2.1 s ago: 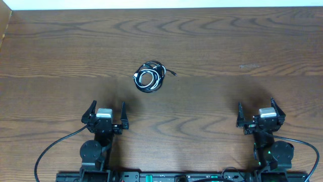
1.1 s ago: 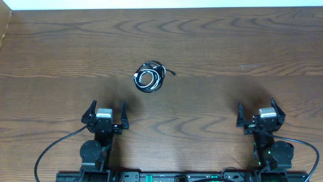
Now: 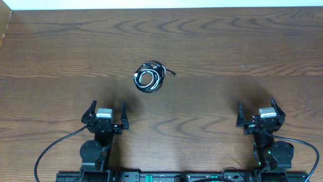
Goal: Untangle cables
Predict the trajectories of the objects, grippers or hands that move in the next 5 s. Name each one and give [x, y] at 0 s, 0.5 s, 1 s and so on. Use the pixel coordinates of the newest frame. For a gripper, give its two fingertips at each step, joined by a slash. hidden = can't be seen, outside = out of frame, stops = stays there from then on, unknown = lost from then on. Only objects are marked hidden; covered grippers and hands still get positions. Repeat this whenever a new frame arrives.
white cable: [149, 77] [149, 77] [149, 77] [149, 77] [149, 77] [149, 77] [149, 77] hidden hidden [170, 84] [185, 85]
black cable: [151, 76] [151, 76] [151, 76] [151, 76] [151, 76] [151, 76] [151, 76] [151, 76] [157, 78] [166, 81] [186, 83]
black cable: [150, 77] [150, 77] [150, 77] [150, 77] [150, 77] [150, 77] [150, 77] hidden hidden [170, 85] [187, 89]
robot's left gripper: [96, 102]/[123, 104] [96, 102]/[123, 103] [98, 105]/[123, 106] [99, 97]/[125, 96] [105, 99]/[130, 99] [106, 78]/[131, 78] [129, 69]/[152, 71] [148, 84]/[162, 88] [149, 88]/[162, 91] [166, 91]/[167, 91] [179, 69]/[180, 70]
robot's right gripper: [240, 103]/[269, 100] [240, 103]/[269, 100] [242, 103]/[272, 102] [244, 104]/[273, 103] [244, 102]/[272, 102] [238, 97]/[266, 96] [238, 97]/[265, 95] [238, 97]/[265, 95] [238, 97]/[265, 96] [238, 97]/[265, 96] [230, 89]/[255, 86]

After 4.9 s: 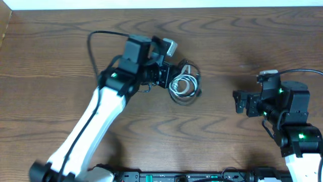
white cable: [183, 84] [189, 89] [191, 91] [191, 93] [192, 93] [193, 92] [194, 94] [198, 95] [206, 93] [214, 91] [229, 94]
black cable: [185, 82] [188, 83] [185, 82] [180, 80] [176, 65] [176, 63] [177, 63] [176, 63] [174, 61] [173, 60] [173, 69]
black cable: [185, 86] [192, 95] [194, 96] [195, 96] [196, 96] [196, 96] [196, 95] [190, 93] [180, 89] [170, 85] [148, 84]
robot's left gripper: [179, 70]/[180, 71] [182, 61]/[183, 62] [187, 55]/[188, 55] [180, 66]/[181, 66] [159, 80]/[162, 80] [166, 79]/[179, 81] [179, 76]/[191, 77] [184, 75]/[196, 73] [192, 88]/[193, 87] [145, 68]/[146, 67] [128, 56]/[129, 56]
robot's right gripper: [234, 92]/[261, 89] [221, 89]/[237, 86] [202, 89]/[216, 84] [193, 99]/[204, 95] [202, 97]/[202, 97] [205, 81]/[205, 81] [207, 90]/[207, 90] [206, 93]/[206, 93] [208, 94]/[208, 94] [268, 94]/[268, 94] [309, 107]/[309, 107]

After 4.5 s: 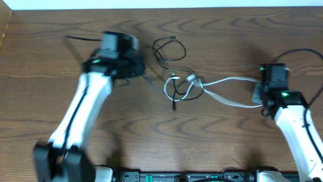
white cable: [215, 91] [230, 95] [246, 98] [249, 97] [244, 97] [243, 98] [243, 98] [241, 98] [236, 98] [228, 101] [221, 103]
black cable: [173, 60] [173, 69] [173, 79] [173, 82] [173, 82] [173, 82] [173, 82] [176, 80] [183, 78] [187, 88] [186, 90]
black cable: [169, 85] [147, 84] [124, 82] [130, 83] [144, 87] stops
robot's left gripper: [142, 65]/[143, 65] [127, 56]/[128, 56] [87, 49]/[88, 49] [119, 62]/[120, 62] [152, 77]/[163, 76] [174, 91]/[187, 90] [189, 105]/[201, 98] [196, 98]/[197, 97] [191, 86]/[192, 85] [182, 97]/[183, 96] [175, 99]/[176, 98]
robot's right gripper: [272, 94]/[272, 94] [311, 108]/[311, 108] outside [297, 78]/[301, 82] [272, 80]/[287, 92] [263, 80]/[279, 91] [263, 81]/[279, 91] [262, 81]/[277, 90] [231, 83]/[246, 87] [202, 93]/[218, 93] [200, 97]/[213, 101]

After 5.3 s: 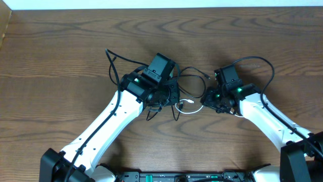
white cable: [218, 104] [228, 105] [252, 99] [287, 95] [296, 102] [282, 106] [274, 111] [272, 113] [270, 113] [272, 110] [273, 110]
robot's left gripper: [174, 98]/[175, 98] [173, 100]/[174, 99] [165, 101]/[166, 100] stops
robot's right gripper: [202, 100]/[209, 103] [212, 99]/[212, 99] [276, 74]/[276, 74] outside outside [294, 85]/[316, 102] [275, 103]/[289, 114] [270, 113]/[277, 120] [269, 114]/[276, 121] [273, 107]/[280, 114] [265, 109]/[271, 115]

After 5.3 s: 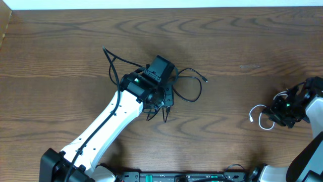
white cable: [273, 110] [273, 110] [288, 98] [301, 89] stops
black cable: [182, 91] [182, 91] [182, 91] [182, 91] [189, 86] [210, 89] [206, 104] stops
robot's left gripper: [164, 100]/[165, 100] [164, 101]/[165, 101] [164, 101]/[165, 101] [164, 100]/[165, 100] [186, 82]/[187, 82] [196, 91]/[207, 93] [159, 93]/[173, 93] [129, 91]/[143, 87] stops
robot's right gripper: [262, 111]/[269, 117] [256, 107]/[257, 108] [285, 97]/[285, 97] [310, 83]/[320, 92] [264, 83]/[278, 92] [234, 77]/[251, 82] [213, 86]/[230, 88] [187, 103]/[204, 97] [172, 124]/[188, 115] [175, 130]/[188, 124] [179, 128]/[189, 124]

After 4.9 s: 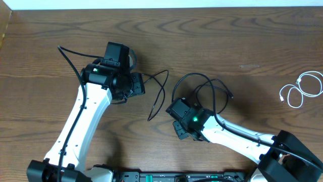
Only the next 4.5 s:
black cable: [206, 104] [206, 104] [206, 104] [219, 95] [262, 80] [311, 82] [311, 96] stops
robot's left gripper: [129, 91]/[143, 88] [129, 91]/[143, 88] [129, 91]/[143, 88] [129, 92]/[143, 88] [129, 92]/[143, 89] [129, 92]/[143, 89] [129, 92]/[143, 89] [129, 92]/[147, 88] [147, 97]/[165, 98] [193, 86]/[193, 87]
robot's right gripper: [179, 128]/[188, 124] [180, 128]/[189, 124] [182, 127]/[189, 124] [190, 123]/[190, 123] [261, 65]/[261, 65] outside [316, 63]/outside [273, 64]/[297, 76] [263, 64]/[287, 73] [263, 64]/[287, 73]

